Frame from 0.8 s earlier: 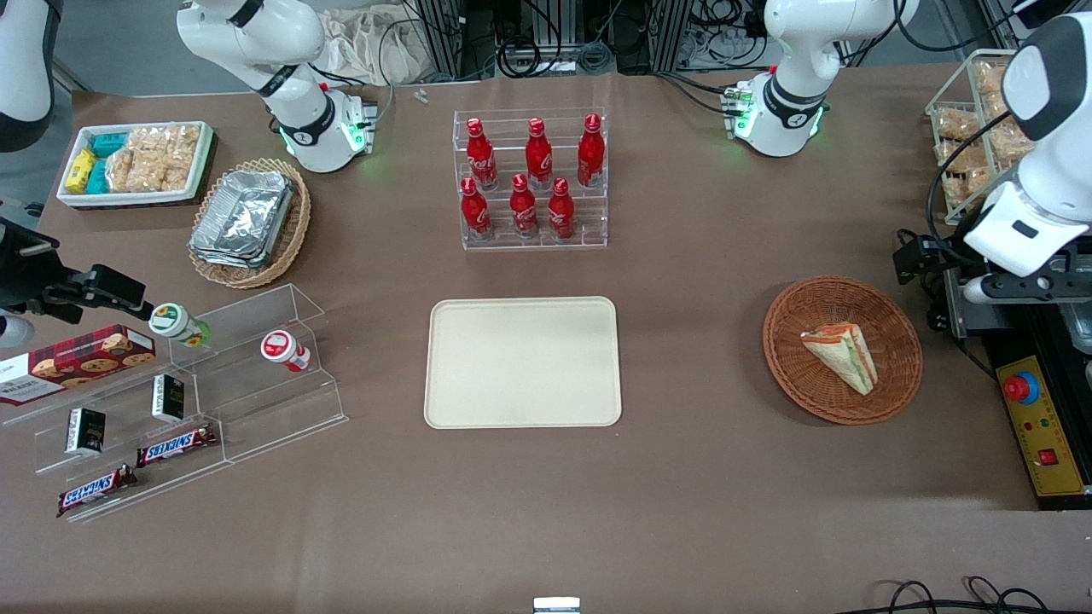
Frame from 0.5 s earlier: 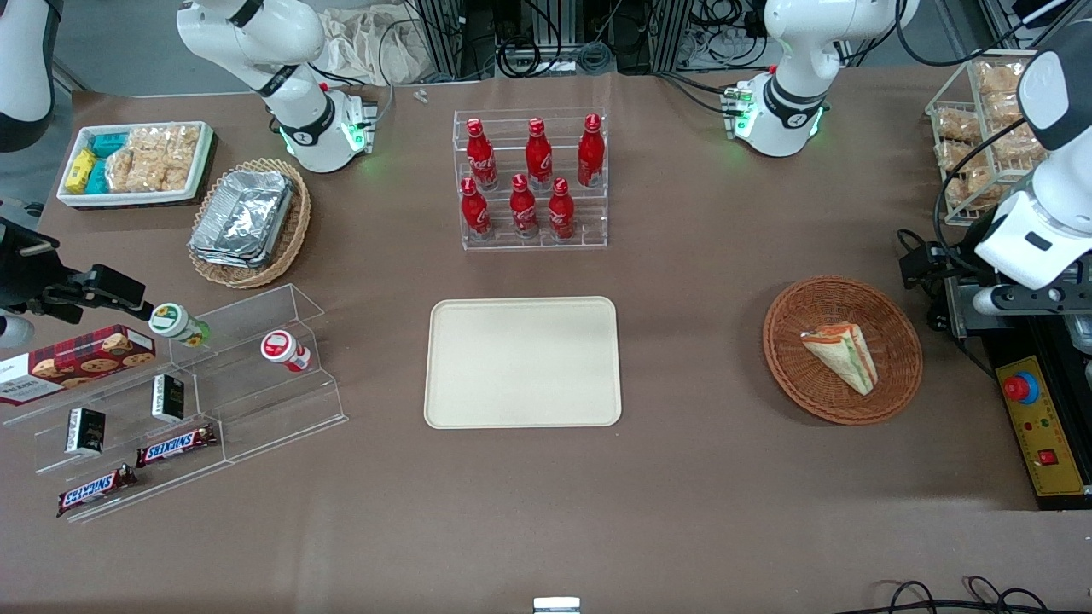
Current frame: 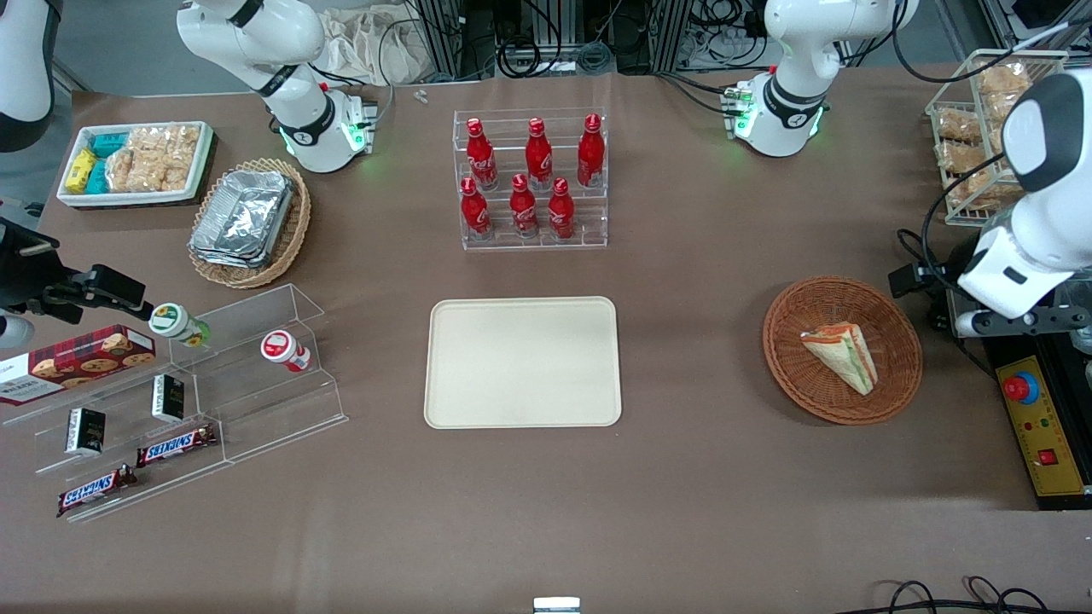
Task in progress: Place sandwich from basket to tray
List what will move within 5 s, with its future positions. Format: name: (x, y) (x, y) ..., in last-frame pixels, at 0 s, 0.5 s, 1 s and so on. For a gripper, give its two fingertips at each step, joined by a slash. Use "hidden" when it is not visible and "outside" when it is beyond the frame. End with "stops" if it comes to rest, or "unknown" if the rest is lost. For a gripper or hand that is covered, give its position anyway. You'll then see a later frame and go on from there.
wrapped triangular sandwich: (843, 355) (843, 355) (843, 355) (843, 355) (829, 345) (812, 334) (795, 323) (719, 322) (629, 324) (595, 346) (589, 348)
gripper: (895, 294)/(956, 288) (870, 330)/(914, 306) (850, 359)/(881, 326) (838, 363)/(863, 329) (843, 361)/(854, 343) (863, 335)/(867, 329) (815, 323)/(823, 315) (689, 304)/(697, 299) (614, 303)/(623, 301) (594, 335)/(602, 334) (580, 341)/(601, 338)

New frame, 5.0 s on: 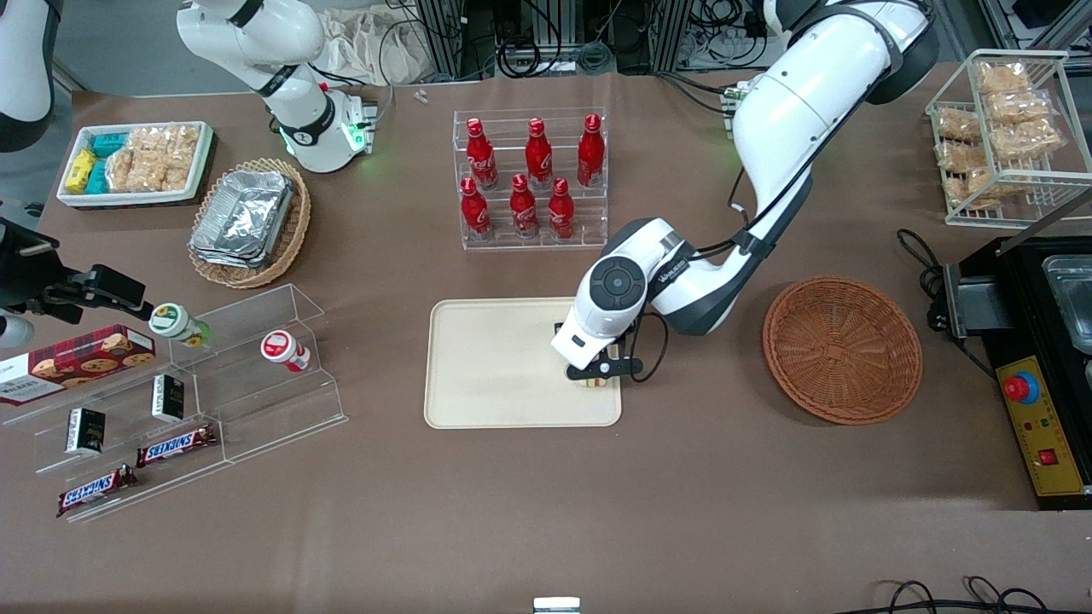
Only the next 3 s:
gripper: (579, 341)/(603, 339) (611, 342)/(660, 329) (726, 325)/(784, 312) (799, 299)/(862, 290) (831, 295)/(897, 284) (842, 298)/(907, 285) (880, 296)/(945, 283)

